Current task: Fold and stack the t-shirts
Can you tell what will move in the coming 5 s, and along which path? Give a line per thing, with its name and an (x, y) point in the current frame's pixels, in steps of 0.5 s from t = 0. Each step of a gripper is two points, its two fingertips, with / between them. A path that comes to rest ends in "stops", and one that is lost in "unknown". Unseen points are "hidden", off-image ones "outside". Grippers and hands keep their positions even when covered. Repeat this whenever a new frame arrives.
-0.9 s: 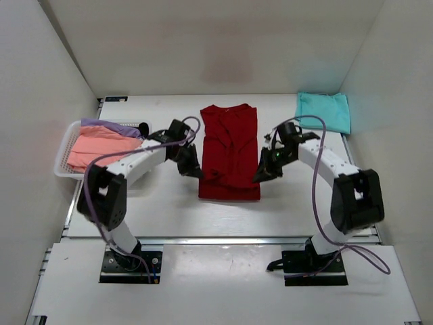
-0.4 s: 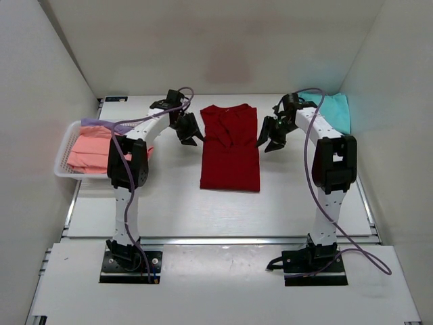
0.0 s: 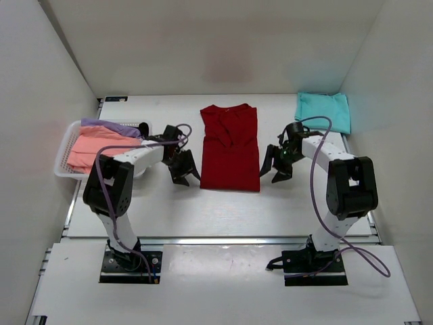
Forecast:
dark red t-shirt: (230, 148) (230, 148) (224, 165) (219, 182) (219, 169) (219, 155) (219, 155) (219, 155) (217, 155) (229, 147) (283, 124)
robot's left gripper: (188, 185)/(200, 179) (200, 183)/(206, 180) (197, 198)/(197, 198) (190, 219)/(190, 219) (189, 139)/(198, 132) (187, 145)/(196, 135) (180, 143)/(189, 132) (181, 157)/(190, 147) (177, 159)/(186, 148) (177, 159)/(185, 148) (182, 158)/(190, 148)
robot's right gripper: (259, 177)/(269, 181) (252, 190)/(257, 193) (249, 209)/(249, 209) (254, 226)/(254, 226) (246, 126)/(249, 128) (246, 133)/(257, 137) (249, 154)/(265, 156) (246, 163)/(261, 166) (230, 153)/(243, 156) (244, 145)/(245, 145) (299, 117)/(300, 117)

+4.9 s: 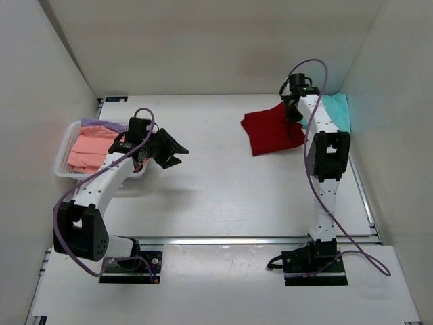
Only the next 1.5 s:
dark red t-shirt: (275, 129) (319, 101) (320, 107) (321, 110)
robot's left gripper: (181, 160)/(189, 150) (185, 161)/(194, 151) (184, 166)/(199, 152) (181, 153)/(198, 141)
robot's right gripper: (290, 123)/(291, 123) (332, 91)/(333, 91) (336, 91)/(350, 91) (322, 105)/(342, 104)

